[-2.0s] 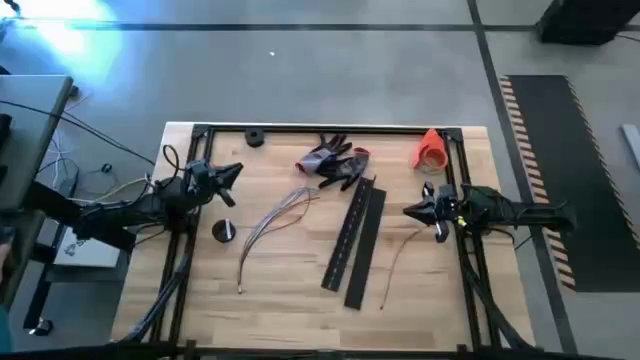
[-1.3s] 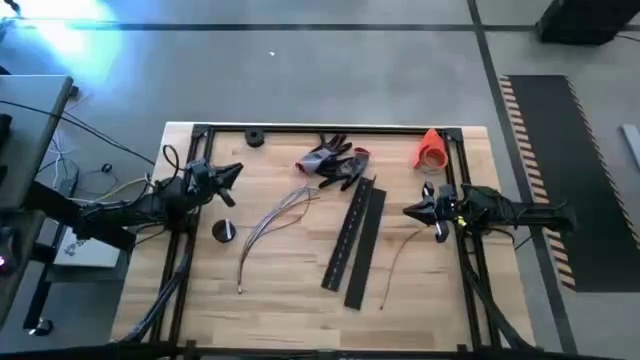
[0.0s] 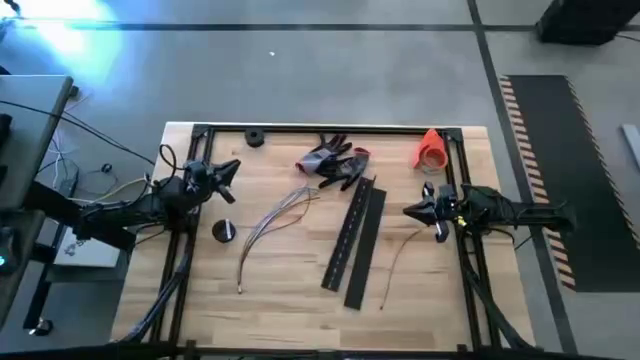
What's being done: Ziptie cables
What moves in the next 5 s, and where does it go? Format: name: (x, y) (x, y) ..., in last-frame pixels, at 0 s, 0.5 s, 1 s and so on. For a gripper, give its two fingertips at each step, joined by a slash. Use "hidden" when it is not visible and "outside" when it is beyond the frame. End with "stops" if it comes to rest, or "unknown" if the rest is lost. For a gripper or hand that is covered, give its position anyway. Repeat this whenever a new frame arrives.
multicolored cable bundle: (270, 221) (270, 221) (270, 221) (270, 221) (270, 221) (270, 221) (270, 221) (274, 223) (268, 233) (250, 240) (255, 243)
left gripper: (241, 162)/(238, 159) (255, 166)/(252, 162) (264, 179)/(263, 175) (250, 231)/(257, 223) (237, 282)/(250, 271) (233, 296)/(247, 285) (236, 286)/(247, 275) (245, 274)/(251, 267) (252, 254)/(254, 251) (247, 230)/(247, 226) (264, 236)/(264, 232)
right gripper: (403, 209)/(403, 212) (407, 199)/(407, 202) (411, 191)/(411, 194) (409, 193)/(409, 196) (407, 195)/(407, 198) (406, 197)/(406, 200) stops

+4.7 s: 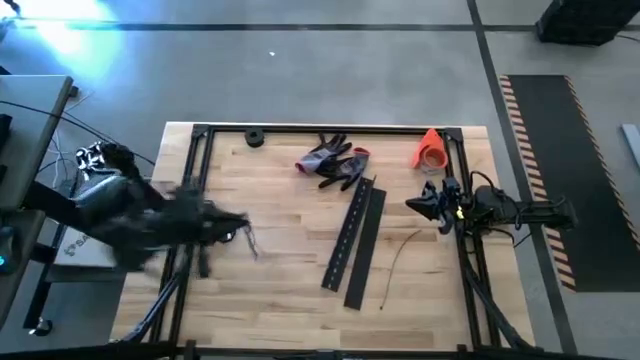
multicolored cable bundle: (248, 236) (261, 249) (270, 258) (275, 260) stops
black slotted cable duct: (348, 234) (348, 234) (348, 234) (348, 234) (348, 234) (348, 233) (351, 221) (336, 202) (338, 191) stops
flat black duct cover: (365, 249) (365, 249) (365, 249) (365, 249) (365, 249) (366, 249) (373, 254) (382, 259) stops
left gripper: (248, 222)/(247, 218) (279, 250)/(279, 246) (299, 266)/(300, 261) (307, 267)/(305, 256) (306, 265)/(298, 248) (300, 267)/(291, 249) (302, 263)/(293, 245) (299, 258)/(289, 240) (297, 256)/(287, 238) (292, 262)/(282, 244) (292, 260)/(282, 242)
right gripper: (405, 201)/(405, 204) (405, 200)/(405, 203) (403, 200)/(403, 203) (389, 212)/(389, 216) (357, 233)/(365, 240) (334, 251)/(348, 259) (334, 237)/(340, 244) (328, 202)/(330, 210) (324, 188)/(325, 198) (326, 188)/(330, 206) (354, 259)/(367, 276)

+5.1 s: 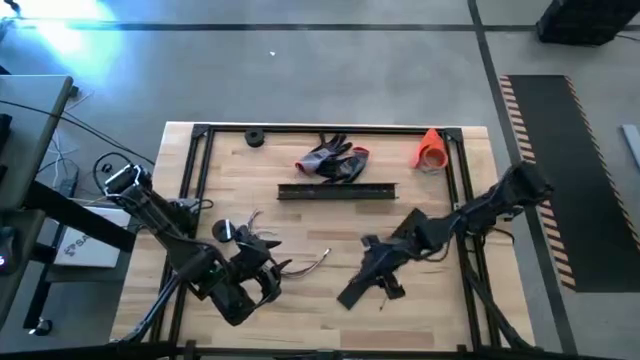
flat black duct cover: (382, 259) (382, 259) (376, 251) (375, 241) (374, 235) (372, 233) (364, 210) (356, 204) stops
left gripper: (292, 260)/(282, 242) (295, 263)/(285, 245) (296, 261)/(286, 244) (295, 262)/(285, 244) (295, 262)/(285, 244) (295, 262)/(286, 244) (295, 262)/(286, 244) (289, 265)/(281, 248) (296, 259)/(290, 241) (305, 250)/(302, 230) (330, 248)/(330, 243)
right gripper: (358, 268)/(371, 285) (361, 272)/(370, 281) (356, 260)/(363, 271) (354, 248)/(361, 259) (351, 243)/(358, 254) (347, 242)/(354, 253) (340, 209)/(343, 220) (329, 200)/(331, 217) (344, 219)/(343, 238) (366, 244)/(361, 264) (373, 246)/(368, 266)

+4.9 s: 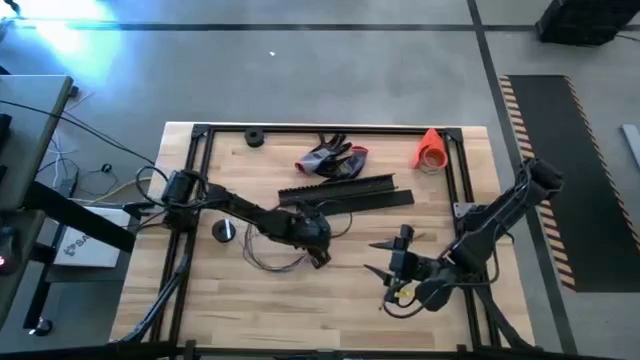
multicolored cable bundle: (276, 257) (324, 250) (329, 250) stops
thin reddish zip tie: (395, 267) (395, 267) (395, 267) (395, 267) (391, 271) (376, 262) (366, 236) (375, 229) (372, 228) (373, 228) (367, 218)
left gripper: (316, 250)/(316, 244) (386, 242)/(385, 239) (380, 252)/(375, 228) (349, 276)/(344, 257) (336, 281)/(331, 265) (335, 271)/(331, 255) (336, 266)/(332, 251) (336, 266)/(332, 251) (319, 274)/(316, 257) (320, 262)/(321, 245) (323, 261)/(325, 247)
right gripper: (368, 245)/(363, 265) (391, 249)/(386, 270) (386, 268)/(386, 289) (381, 284)/(390, 298) (370, 284)/(376, 290) (365, 262)/(365, 265) (370, 233)/(370, 236) (368, 215)/(368, 218) (360, 212)/(360, 215) stops

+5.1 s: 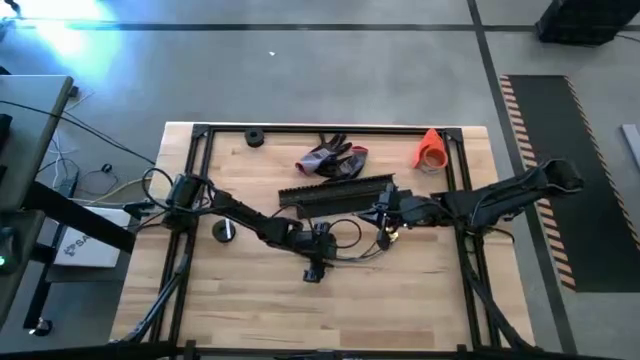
multicolored cable bundle: (330, 251) (330, 252) (330, 254) (330, 254) (331, 254) (332, 253) (332, 253) (332, 253) (331, 250) (329, 239) (330, 236)
thin reddish zip tie: (365, 215) (356, 201) (355, 197) (357, 196) (357, 196) (359, 196) (360, 196) (372, 184) (385, 176) (401, 184) (398, 189)
left gripper: (324, 261)/(326, 248) (326, 261)/(327, 255) (327, 263)/(328, 258) (329, 263)/(330, 259) (331, 263)/(332, 259) (333, 262)/(334, 258) (333, 262)/(334, 258) (333, 261)/(334, 257) (333, 258)/(334, 254) (332, 246)/(332, 242) (332, 243)/(332, 239)
right gripper: (357, 212)/(357, 215) (358, 212)/(358, 215) (362, 198)/(363, 206) (377, 175)/(378, 187) (378, 168)/(380, 179) (378, 171)/(380, 176) (379, 171)/(381, 175) (383, 167)/(385, 171) (389, 165)/(391, 168) (400, 171)/(401, 174) (397, 173)/(399, 177)

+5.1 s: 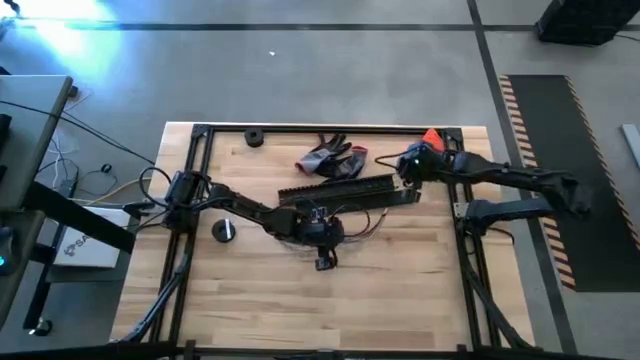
thin reddish zip tie: (397, 190) (394, 189) (393, 186) (395, 184) (395, 184) (395, 184) (396, 181) (398, 183) (399, 206) (392, 239) (386, 264)
right gripper: (397, 173)/(399, 177) (395, 172)/(397, 176) (393, 170)/(395, 174) (393, 166)/(396, 171) (394, 168)/(402, 177) (397, 173)/(401, 177) (397, 162)/(400, 166) (399, 165)/(402, 168) (401, 207)/(403, 210) (403, 262)/(405, 265) (414, 296)/(417, 299)

